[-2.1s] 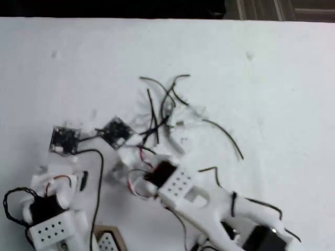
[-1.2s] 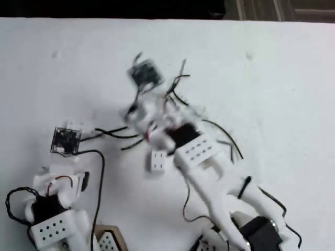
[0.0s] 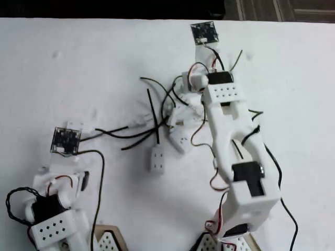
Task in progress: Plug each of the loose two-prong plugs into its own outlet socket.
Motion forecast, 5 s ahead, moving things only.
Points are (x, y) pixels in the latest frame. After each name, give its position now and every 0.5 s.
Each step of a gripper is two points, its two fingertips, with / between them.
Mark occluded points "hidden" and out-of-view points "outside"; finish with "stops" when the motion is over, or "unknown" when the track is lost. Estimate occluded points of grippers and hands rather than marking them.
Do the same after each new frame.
white socket with black cord: (158, 159) (158, 159) hidden hidden hidden (160, 143) hidden (153, 163) (144, 168) (142, 147) (145, 158)
white plug with black cord: (140, 122) (140, 122) hidden hidden hidden (121, 138) stops
right gripper: (187, 90)/(208, 87) (161, 116)/(183, 107) (155, 132)/(175, 122) (149, 149)/(168, 137) (143, 165)/(160, 152) (157, 149)/(162, 137) (169, 139)/(173, 126) (155, 168)/(152, 156) (149, 174)/(143, 162) (146, 154)/(141, 142) (147, 165)/(144, 150)

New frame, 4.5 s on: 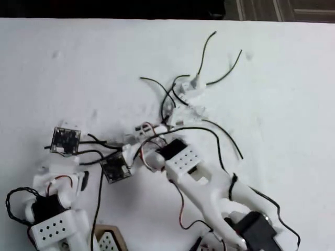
white socket with black cord: (194, 90) (194, 90) (194, 90) (194, 90) hidden hidden hidden (202, 94) stops
white plug with black cord: (195, 83) (195, 83) (195, 83) (195, 83) hidden hidden hidden hidden (208, 102) stops
white socket with black cord: (142, 147) (145, 158) (148, 164) stops
right gripper: (146, 154)/(141, 142) (147, 165)/(144, 150) (156, 162)/(155, 142) (171, 142)/(176, 124) (180, 129)/(190, 122) (187, 118)/(202, 121) (193, 114)/(203, 115) (199, 132)/(207, 132) (198, 146)/(207, 149) (201, 152)/(210, 153) (203, 154)/(212, 155)

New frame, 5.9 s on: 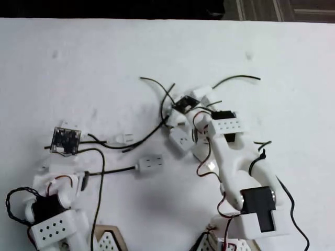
white plug with black cord: hidden hidden hidden (175, 133) (155, 144) (135, 148) hidden hidden hidden hidden hidden
left gripper: (64, 163)/(79, 169) (64, 163)/(79, 169) (64, 163)/(79, 169) (57, 158)/(79, 161) (61, 124)/(96, 121) (100, 131)/(132, 149) (107, 137)/(138, 157) (32, 142)/(63, 132) (38, 150)/(67, 141) (44, 157)/(70, 151) (48, 163)/(73, 159)
right gripper: (196, 154)/(209, 158) (193, 155)/(207, 159) (189, 157)/(199, 158) (184, 152)/(193, 146) (165, 159)/(173, 153) (139, 156)/(147, 149) (137, 156)/(145, 149) (145, 151)/(153, 144) (150, 154)/(158, 148) (156, 157)/(164, 152) (159, 161)/(168, 156)

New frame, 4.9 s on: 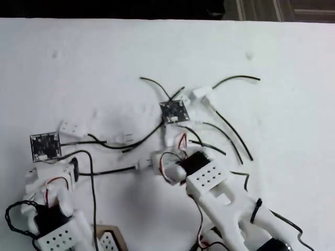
white socket with black cord: (150, 164) (148, 170) (146, 173) (145, 174) (145, 174) (145, 175) (145, 176) (145, 176) (143, 173) hidden hidden
left gripper: (48, 163)/(73, 159) (48, 163)/(73, 159) (48, 163)/(73, 159) (48, 163)/(73, 159) (61, 157)/(88, 157) (91, 156)/(118, 168) (114, 161)/(135, 181) (129, 168)/(148, 195) (136, 169)/(147, 184) (128, 130)/(137, 142) (120, 88)/(130, 99)
right gripper: (160, 159)/(169, 155) (156, 166)/(164, 160) (151, 170)/(158, 163) (148, 170)/(156, 163) (152, 166)/(164, 154) (168, 156)/(194, 144) (204, 141)/(234, 135) (222, 138)/(251, 137) stops

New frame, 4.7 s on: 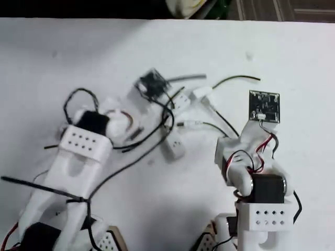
white socket with black cord: hidden hidden (137, 78) (147, 86) stops
white plug with black cord: hidden hidden (147, 71) (160, 85) stops
white socket with black cord: (175, 144) (175, 144) (175, 144) (175, 144) (175, 144) (175, 144) (175, 144) (175, 144) (175, 144) (175, 145) (170, 158)
left gripper: (123, 111)/(133, 123) (118, 72)/(128, 83) (132, 73)/(144, 84) (132, 64)/(157, 80) (118, 63)/(142, 77) (112, 81)/(133, 100) (98, 110)/(115, 133) (104, 124)/(119, 147) (127, 126)/(144, 146) (149, 128)/(168, 146) (161, 139)/(178, 153)
right gripper: (224, 138)/(254, 138) (223, 140)/(252, 140) (223, 140)/(252, 140) (223, 140)/(252, 140) (218, 143)/(247, 141) (217, 143)/(246, 141) (217, 143)/(246, 141) (221, 143)/(250, 142) (227, 141)/(256, 143) (233, 140)/(262, 143) (236, 140)/(264, 144)

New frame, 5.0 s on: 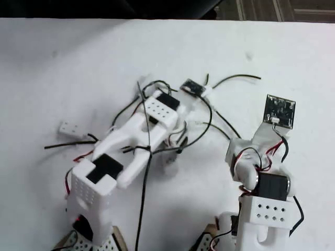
white socket with black cord: (170, 158) (164, 149) hidden (145, 174) (144, 174) (144, 176) (143, 178) (143, 178) (140, 182) stops
left gripper: (161, 139)/(178, 153) (157, 146)/(165, 159) (147, 152)/(158, 162) (142, 164)/(154, 178) (140, 169)/(150, 184) (138, 169)/(148, 186) (131, 160)/(146, 180) (119, 144)/(139, 162) (116, 150)/(136, 168) (108, 142)/(130, 159) (79, 125)/(111, 144)

